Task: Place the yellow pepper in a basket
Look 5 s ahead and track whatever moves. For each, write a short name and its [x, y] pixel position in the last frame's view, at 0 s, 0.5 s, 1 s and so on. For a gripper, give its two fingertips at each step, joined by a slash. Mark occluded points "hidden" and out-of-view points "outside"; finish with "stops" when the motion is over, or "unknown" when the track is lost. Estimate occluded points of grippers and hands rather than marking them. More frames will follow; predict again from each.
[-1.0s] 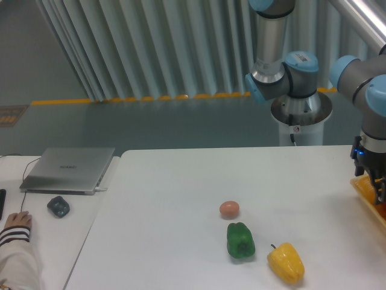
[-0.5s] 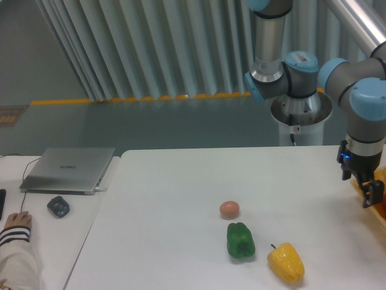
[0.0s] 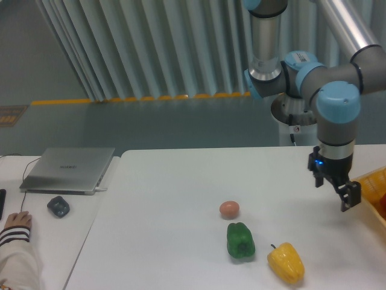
yellow pepper: [286, 263] [286, 263] [286, 263] [286, 263] [286, 263] [286, 263] [286, 262] [288, 257] [296, 241] [320, 212] [358, 193]
gripper: [342, 209]/[317, 188] [330, 220]/[296, 208] [331, 226]/[295, 226] [298, 239]/[263, 240] [301, 246]/[266, 252] [304, 252]/[270, 260] [301, 256]/[268, 264] [295, 258]/[275, 262] [306, 239]/[284, 238] [325, 214]/[306, 206] [368, 194]/[350, 183]

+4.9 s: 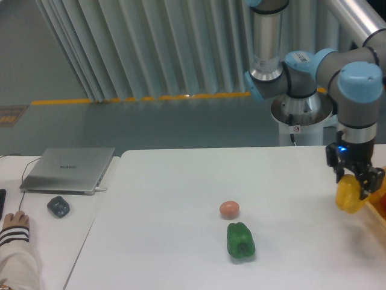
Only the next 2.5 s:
yellow pepper: [350, 193] [385, 192] hidden hidden hidden hidden
gripper: [360, 196]/[343, 185] outside outside outside outside outside/[376, 191]

